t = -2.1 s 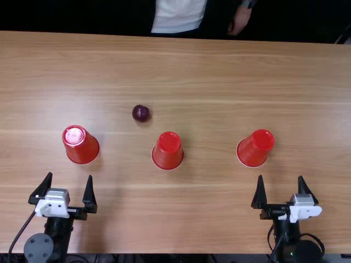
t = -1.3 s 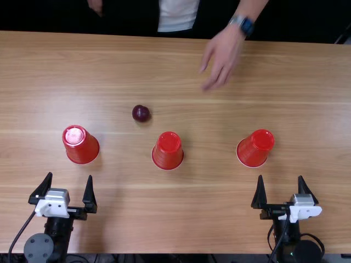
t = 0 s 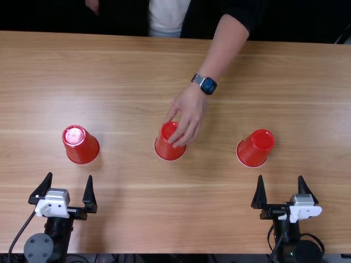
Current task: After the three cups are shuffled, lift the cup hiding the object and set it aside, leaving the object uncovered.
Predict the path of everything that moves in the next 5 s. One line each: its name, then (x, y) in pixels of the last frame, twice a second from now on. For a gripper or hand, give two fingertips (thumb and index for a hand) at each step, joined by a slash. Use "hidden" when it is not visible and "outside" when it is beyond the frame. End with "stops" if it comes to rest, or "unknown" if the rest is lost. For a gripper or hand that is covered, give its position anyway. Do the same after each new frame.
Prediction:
red plastic cup: (170, 141) (171, 145) (171, 148) (171, 148) (171, 148) (171, 148) (171, 148) (171, 150) (131, 152) (102, 149) (92, 143)
red plastic cup: (81, 145) (81, 145) (81, 145) (140, 148) (208, 152) (245, 152) (246, 148) stops
red plastic cup: (255, 148) (255, 148) (255, 148) (197, 144) (130, 139) (93, 138) (90, 142) (89, 143) (136, 128) (165, 129) (167, 147)
hand on the left: (99, 15)/(94, 11) (92, 55)/(87, 66) (84, 94)/(79, 121) (135, 113)/(139, 135) (195, 127)/(209, 143) (194, 125)/(207, 139) (124, 104)/(123, 122) (96, 102)/(90, 124) (132, 98)/(133, 116) (149, 84)/(156, 96) (140, 66)/(151, 76)
hand on the right: (167, 120)/(169, 141) (201, 121)/(210, 144) (235, 122)/(251, 146) (187, 114)/(193, 139) (126, 104)/(120, 131) (117, 98)/(108, 123) (166, 95)/(163, 116) (179, 106)/(175, 129) (132, 112)/(127, 141) (112, 91)/(106, 119) (121, 56)/(114, 77)

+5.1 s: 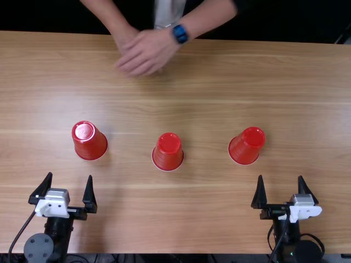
hand on the left: (137, 61)/(149, 71) (112, 22)/(107, 19) (110, 19)/(106, 16) (108, 18)/(104, 14) (104, 21)/(101, 16) (106, 24)/(102, 19) stops
hand on the right: (124, 47)/(116, 66) (241, 14)/(245, 18) (235, 21)/(238, 23) (226, 29)/(229, 31) (226, 31)/(227, 34) stops
robot's left gripper: (54, 173)/(91, 176) (54, 173)/(91, 176) (54, 173)/(91, 176) (54, 173)/(91, 176) (54, 173)/(91, 176) (54, 173)/(91, 176) (49, 173)/(88, 177) (32, 160)/(76, 160) (22, 149)/(68, 147) (27, 155)/(72, 152) (34, 153)/(77, 151)
robot's right gripper: (261, 175)/(299, 175) (261, 175)/(299, 175) (261, 175)/(299, 175) (261, 175)/(299, 175) (261, 175)/(299, 175) (261, 175)/(299, 175) (263, 174)/(302, 174) (275, 158)/(319, 156) (273, 149)/(316, 146) (267, 164)/(307, 161) (263, 165)/(302, 162)

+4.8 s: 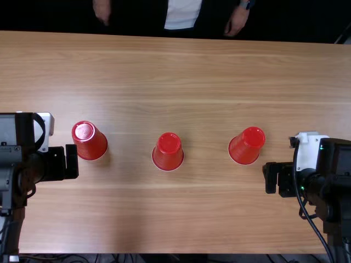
red plastic cup: (89, 141) (89, 141) (89, 141) (89, 141) (90, 141) (91, 142) (78, 140) (38, 142) (30, 153) (32, 160) (35, 161)
hand on the left: (107, 25)/(102, 20) (107, 25)/(102, 20) (106, 25)/(102, 20) (107, 26)/(102, 21) (107, 27)/(102, 22) (107, 28)/(102, 23) (108, 29)/(103, 23) (108, 29)/(104, 24) (112, 26)/(107, 21) (124, 24)/(119, 20) (119, 25)/(115, 24)
hand on the right: (225, 33)/(225, 36) (225, 33)/(225, 35) (225, 32)/(225, 35) (225, 33)/(225, 36) (225, 33)/(225, 36) (225, 34)/(225, 37) (226, 33)/(226, 36) (228, 32)/(228, 35) (230, 31)/(231, 35) (247, 35)/(248, 38) (235, 35)/(236, 38)
robot's left gripper: (30, 158)/(73, 155) (47, 131)/(87, 131) (59, 129)/(96, 129) (64, 135)/(99, 136) (71, 136)/(100, 137) (75, 137)/(96, 138) (61, 139)/(85, 138) (12, 145)/(37, 138) (10, 152)/(34, 145) (17, 159)/(42, 152) (14, 163)/(46, 152)
robot's right gripper: (264, 167)/(303, 164) (263, 165)/(302, 161) (261, 168)/(300, 165) (260, 172)/(297, 168) (260, 172)/(297, 169) (261, 172)/(299, 169) (261, 172)/(299, 169) (261, 172)/(299, 169) (262, 167)/(300, 163) stops

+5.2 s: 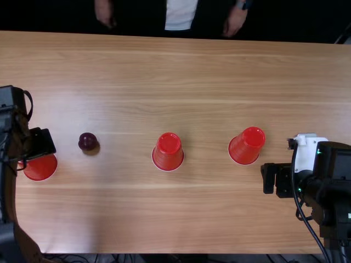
hand on the left: (114, 25)/(110, 27) (115, 26)/(110, 26) (116, 27)/(110, 24) (117, 29)/(111, 23) (120, 29)/(114, 25) (124, 31)/(118, 27) (128, 32)/(122, 29) (131, 31)/(126, 30) stops
hand on the right: (224, 33)/(225, 37) (226, 32)/(227, 36) (228, 32)/(229, 35) (230, 31)/(231, 34) (232, 29)/(232, 32) (235, 30)/(235, 32) (239, 30)/(239, 33) (242, 29)/(242, 32) stops
robot's left gripper: (9, 161)/(44, 149) outside/(41, 137) (24, 170)/(68, 164) (33, 188)/(77, 182) (40, 205)/(80, 200) (40, 201)/(79, 196) (44, 197)/(82, 193) (49, 177)/(86, 177) (57, 174)/(93, 176) stops
robot's right gripper: (262, 167)/(300, 163) (262, 167)/(300, 164) (261, 172)/(299, 169) (263, 174)/(302, 170) (264, 188)/(304, 184) (261, 201)/(301, 197) (258, 202)/(297, 198) (267, 179)/(310, 176) (258, 175)/(297, 173) stops

